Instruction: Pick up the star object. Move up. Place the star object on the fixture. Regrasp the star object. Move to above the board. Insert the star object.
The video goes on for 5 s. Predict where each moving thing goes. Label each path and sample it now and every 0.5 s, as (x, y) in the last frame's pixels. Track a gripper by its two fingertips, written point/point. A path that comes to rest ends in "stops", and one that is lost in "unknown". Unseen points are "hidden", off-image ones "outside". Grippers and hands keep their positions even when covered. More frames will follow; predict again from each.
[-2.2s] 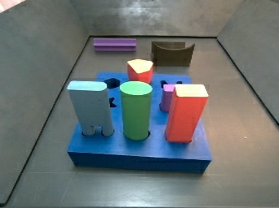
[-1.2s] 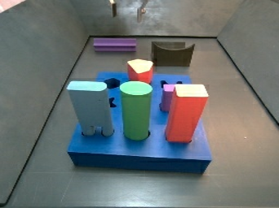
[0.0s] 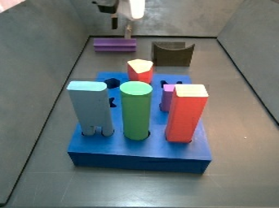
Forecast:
purple star peg: (115, 45) (115, 45) (115, 45) (115, 45) (115, 45) (115, 45) (115, 45) (115, 45) (115, 45) (116, 44) (115, 36)
gripper: (128, 38)/(116, 30) (118, 41)/(112, 32) (115, 45)/(114, 35) (114, 50)/(113, 40) (112, 52)/(113, 42) (119, 51)/(120, 41) (125, 55)/(126, 44) (126, 52)/(126, 48) (126, 52)/(126, 48) (127, 51)/(128, 47) (127, 43)/(127, 38)

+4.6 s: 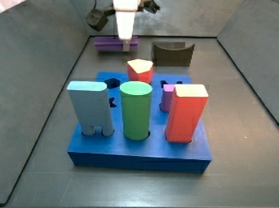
purple star peg: (116, 44) (115, 33) (115, 25) (114, 14) (113, 4) (117, 3) (127, 8) (139, 12) (153, 9) (164, 1) (168, 0)
gripper: (127, 50)/(127, 45) (127, 41)/(127, 36) (127, 32)/(127, 28) (127, 22)/(127, 19) (126, 10)/(126, 7) (130, 6)/(128, 3) (143, 13)/(137, 10) (155, 16)/(146, 13) (167, 7)/(155, 7) (173, 2)/(160, 3) (175, 2)/(162, 3)

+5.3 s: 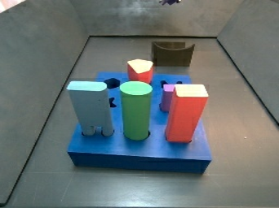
purple star peg: (170, 0) (172, 6) (174, 12) (171, 31) (173, 35) (174, 39) stops
gripper: (177, 3)/(165, 3) (179, 5)/(167, 5) (175, 26)/(163, 26) (174, 42)/(163, 42) (182, 49)/(158, 49) (186, 36)/(160, 36) (189, 20)/(162, 20) (199, 3)/(169, 2) outside outside outside

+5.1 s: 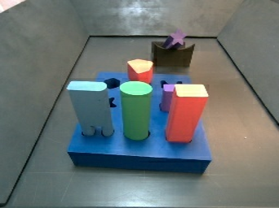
purple star peg: (174, 40) (174, 40) (174, 40) (174, 40) (174, 40) (178, 35) (183, 28) (189, 17) (188, 4) (156, 2) (139, 7)
gripper: outside outside outside (199, 3)/(167, 1) (194, 24)/(164, 23) (191, 40)/(163, 40) (189, 34)/(176, 35) (199, 12)/(184, 14) outside outside outside

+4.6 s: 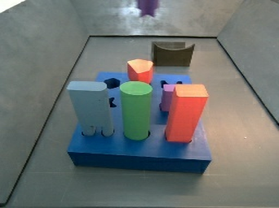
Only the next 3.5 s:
purple star peg: (148, 2) (137, 8) (126, 14) (118, 25) (114, 43) (109, 61) (106, 68) (103, 68)
gripper: outside outside outside outside (104, 30)/(81, 29) (121, 49)/(100, 47) (108, 53)/(88, 49) (115, 54)/(96, 49)

